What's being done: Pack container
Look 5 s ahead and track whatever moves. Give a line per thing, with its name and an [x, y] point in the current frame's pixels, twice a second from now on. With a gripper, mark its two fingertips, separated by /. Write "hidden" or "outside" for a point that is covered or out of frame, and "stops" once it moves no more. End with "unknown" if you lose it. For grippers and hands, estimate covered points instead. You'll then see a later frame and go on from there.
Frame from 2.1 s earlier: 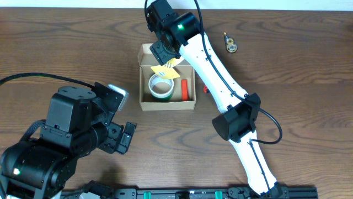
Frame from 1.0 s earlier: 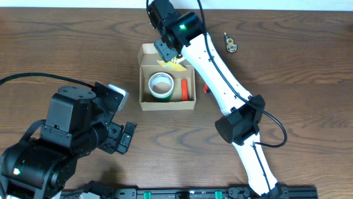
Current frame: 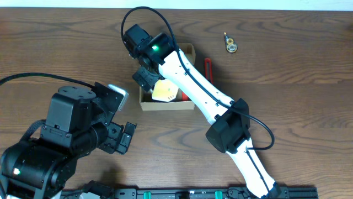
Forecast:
correction tape dispenser: [231, 44] [231, 44] [231, 44] [231, 44] [231, 44] [230, 44] [230, 44] [226, 41] [207, 43] [184, 62] [182, 84]
robot's right gripper: [146, 83]/[166, 65] [159, 69]/[182, 52] [222, 25]/[250, 19] [219, 36]/[241, 29] [223, 42]/[242, 36] [221, 45]/[238, 41] [225, 47]/[235, 44] [225, 50]/[234, 48] [201, 32]/[211, 28] [184, 74]/[194, 71] [180, 85]/[191, 83]

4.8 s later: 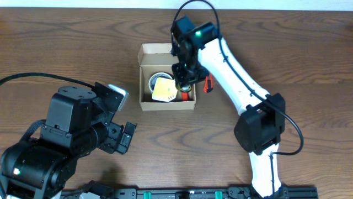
red utility knife: [208, 75] [208, 75] [208, 75] [208, 75] [208, 75] [208, 75] [208, 71] [207, 44] [174, 64] [166, 70] [169, 72]
robot's right gripper: [179, 87]/[189, 84] [176, 84]/[193, 81] [195, 58]/[215, 57] [205, 75]/[220, 75] [203, 75]/[218, 74] [203, 78]/[214, 77] [208, 79]/[212, 78] [206, 46]/[210, 45] [166, 73]/[167, 69] [169, 69]/[169, 65] [169, 75]/[170, 60]

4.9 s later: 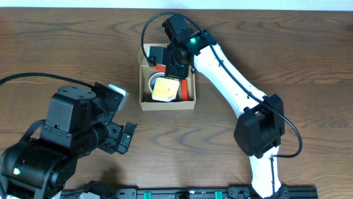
cardboard box with lid: [167, 77] [167, 77] [167, 77] [167, 77] [167, 77] [167, 75] [167, 72] [167, 69] [169, 69] [169, 74] [168, 81]
robot's left gripper: [103, 110]/[134, 126] [103, 110]/[134, 126] [104, 105]/[135, 121] [100, 74]/[134, 85] [110, 47]/[134, 50] [128, 53]/[128, 53] [136, 57]/[136, 57] [144, 55]/[144, 55] [145, 48]/[145, 48] [143, 36]/[143, 36] [152, 69]/[152, 69]
robot's right gripper: [169, 76]/[170, 59] [177, 57]/[178, 57] [212, 49]/[212, 49] [204, 61]/[204, 61] [202, 58]/[202, 58] [201, 57]/[201, 57] [194, 58]/[194, 58] [186, 52]/[186, 52] [186, 48]/[186, 48] [190, 37]/[190, 37] [195, 65]/[195, 65]

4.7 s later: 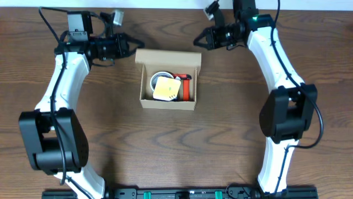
cardboard box with lid: [169, 79] [168, 83] [168, 86] [168, 88] [168, 88] [168, 88] [166, 88] stops
robot's left gripper: [144, 45]/[144, 45] [149, 75]/[149, 75] [146, 89]/[147, 89] [147, 95]/[148, 95] [135, 105]/[135, 105] [122, 141]/[123, 141] [120, 143]/[121, 144] [118, 147]/[118, 147] [117, 161]/[118, 162] [107, 154]/[134, 167] [108, 155]/[135, 167]
robot's right gripper: [195, 44]/[195, 44] [195, 69]/[195, 69] [190, 85]/[190, 85] [189, 92]/[189, 92] [203, 69]/[203, 69] [205, 76]/[205, 76] [198, 71]/[198, 71] [201, 88]/[201, 88] [207, 122]/[207, 122] [208, 157]/[231, 143] [210, 159]/[232, 145]

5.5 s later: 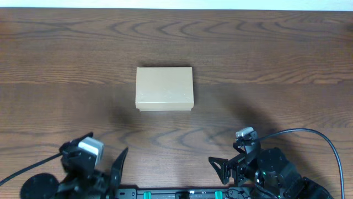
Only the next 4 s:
robot's left gripper: [94, 132]/[126, 147] [107, 113]/[134, 125] [111, 117]/[137, 128] stops
robot's right gripper: [210, 159]/[232, 146] [210, 159]/[232, 146] [210, 159]/[232, 146] [210, 159]/[232, 146] [215, 148]/[240, 131] [213, 146]/[236, 129] stops

